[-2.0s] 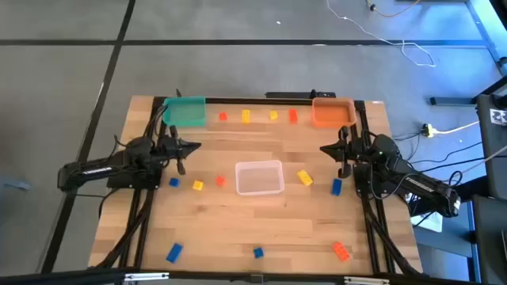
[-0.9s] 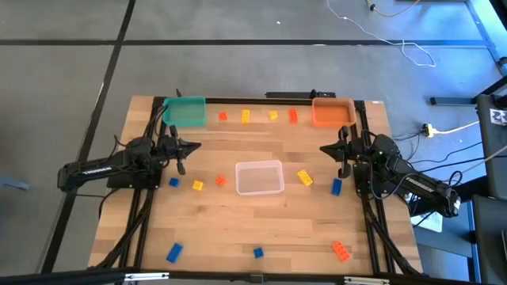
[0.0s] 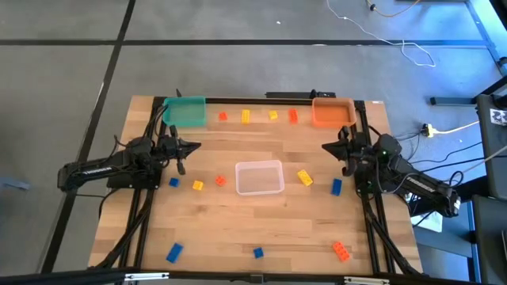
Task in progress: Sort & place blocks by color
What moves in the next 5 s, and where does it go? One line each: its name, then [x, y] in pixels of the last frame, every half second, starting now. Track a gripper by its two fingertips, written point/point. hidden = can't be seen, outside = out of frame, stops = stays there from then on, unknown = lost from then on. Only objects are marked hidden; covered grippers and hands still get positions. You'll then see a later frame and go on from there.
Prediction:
robot's right gripper: [322, 146]/[322, 146] [328, 147]/[328, 147] [329, 161]/[329, 161] [324, 166]/[326, 165] [319, 167]/[321, 166] [309, 163]/[312, 162] [309, 162]/[312, 161] [306, 165]/[313, 162] [303, 170]/[311, 166] [302, 177]/[310, 172] [302, 181]/[309, 174]

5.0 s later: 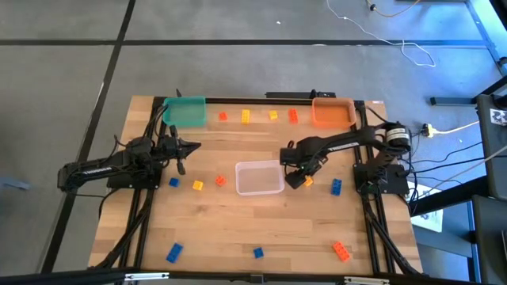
long yellow block: [305, 177] [305, 177] [304, 170] [307, 135] [322, 113] [328, 107] [322, 112] stops
robot's left gripper: [201, 145]/[201, 145] [201, 145]/[201, 145] [201, 145]/[201, 145] [192, 133]/[192, 133] [197, 129]/[197, 129] [204, 124]/[204, 124] [203, 122]/[203, 122] [203, 122]/[203, 123] [202, 125]/[202, 125] [196, 142]/[196, 142] [194, 152]/[194, 152]
robot's right gripper: [302, 181]/[309, 174] [302, 181]/[307, 176] [299, 172]/[304, 168] [304, 135]/[311, 132] [318, 112]/[325, 110] [324, 107]/[330, 106] [318, 112]/[327, 110] [320, 109]/[329, 105] [301, 130]/[305, 122] [297, 168]/[297, 158] [292, 173]/[292, 163]

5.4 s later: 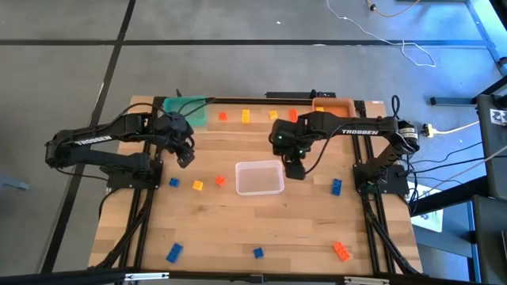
robot's left gripper: [194, 152]/[194, 152] [194, 159]/[196, 161] [191, 155]/[197, 165] [195, 160]/[193, 175] [199, 174]/[195, 188] [200, 177]/[197, 191] [199, 179]/[197, 192] [200, 179]/[199, 193] [201, 177]/[200, 190] [200, 183]/[198, 192] [204, 186]/[203, 192]
robot's right gripper: [285, 172]/[285, 162] [278, 170]/[278, 160] [276, 170]/[276, 160] [276, 170]/[276, 160] [274, 169]/[273, 159] [270, 169]/[269, 159] [270, 172]/[269, 162] [270, 172]/[269, 162] [270, 172]/[269, 162] [270, 172]/[269, 162] [265, 171]/[265, 161]

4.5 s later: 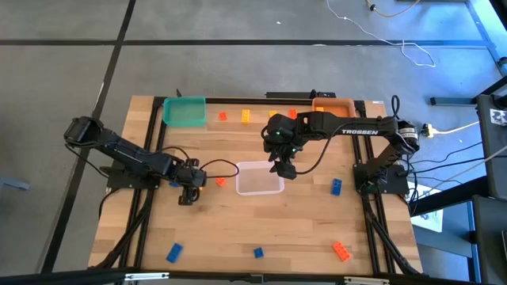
small yellow block: [198, 185] [204, 186] [212, 181] [215, 172] [215, 169] [218, 169] [225, 169] [231, 169] stops
robot's left gripper: [200, 183]/[198, 192] [204, 186]/[203, 192] [213, 182]/[212, 188] [218, 174]/[216, 180] [214, 162]/[213, 168] [223, 169]/[220, 174] [229, 167]/[226, 172] [237, 171]/[234, 176] [238, 171]/[235, 176] [237, 172]/[234, 176] [239, 158]/[236, 166]
robot's right gripper: [270, 172]/[269, 162] [265, 171]/[265, 161] [259, 174]/[257, 164] [249, 183]/[243, 171] [247, 172]/[243, 159] [238, 173]/[233, 161] [233, 173]/[229, 160] [233, 175]/[229, 162] [231, 176]/[226, 165] [230, 174]/[227, 169] [232, 174]/[230, 169]

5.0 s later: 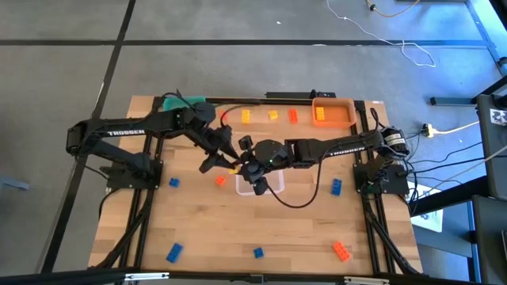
small yellow block: [234, 169] hidden hidden hidden hidden [330, 114] stops
robot's left gripper: [239, 158]/[236, 166] [228, 133]/[228, 143] [223, 131]/[223, 141] [220, 124]/[222, 134] [216, 115]/[220, 124] [215, 113]/[219, 121] [211, 120]/[215, 129] [194, 151]/[196, 160] [178, 175]/[182, 183] [173, 180]/[173, 189] [178, 180]/[177, 189]
robot's right gripper: [232, 174]/[230, 169] [242, 160]/[242, 155] [280, 116]/[284, 113] [323, 106]/[327, 105] [332, 114]/[336, 113] [329, 114]/[336, 112] [314, 104]/[321, 101] [305, 104]/[311, 98] [300, 102]/[305, 95] stops

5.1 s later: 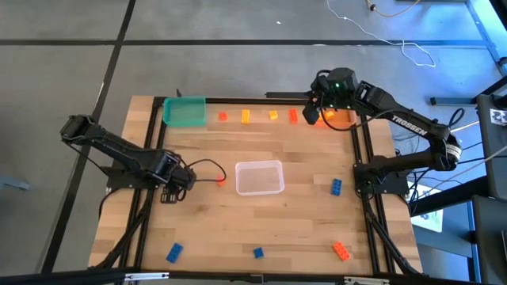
robot's left gripper: [178, 179]/[177, 188] [177, 179]/[176, 188] [177, 178]/[177, 187] [174, 179]/[175, 188] [171, 181]/[172, 188] [185, 181]/[186, 185] [201, 130]/[204, 132] [192, 108]/[196, 110] [190, 107]/[197, 110] [193, 113]/[199, 117] [187, 160]/[193, 165]
robot's right gripper: [299, 101]/[304, 94] [299, 101]/[304, 94] [299, 101]/[304, 94] [299, 101]/[304, 94] [299, 101]/[304, 94] [299, 101]/[304, 94] [299, 101]/[304, 94] [299, 101]/[304, 94] [299, 101]/[304, 94] [299, 101]/[304, 94] [294, 115]/[295, 106]

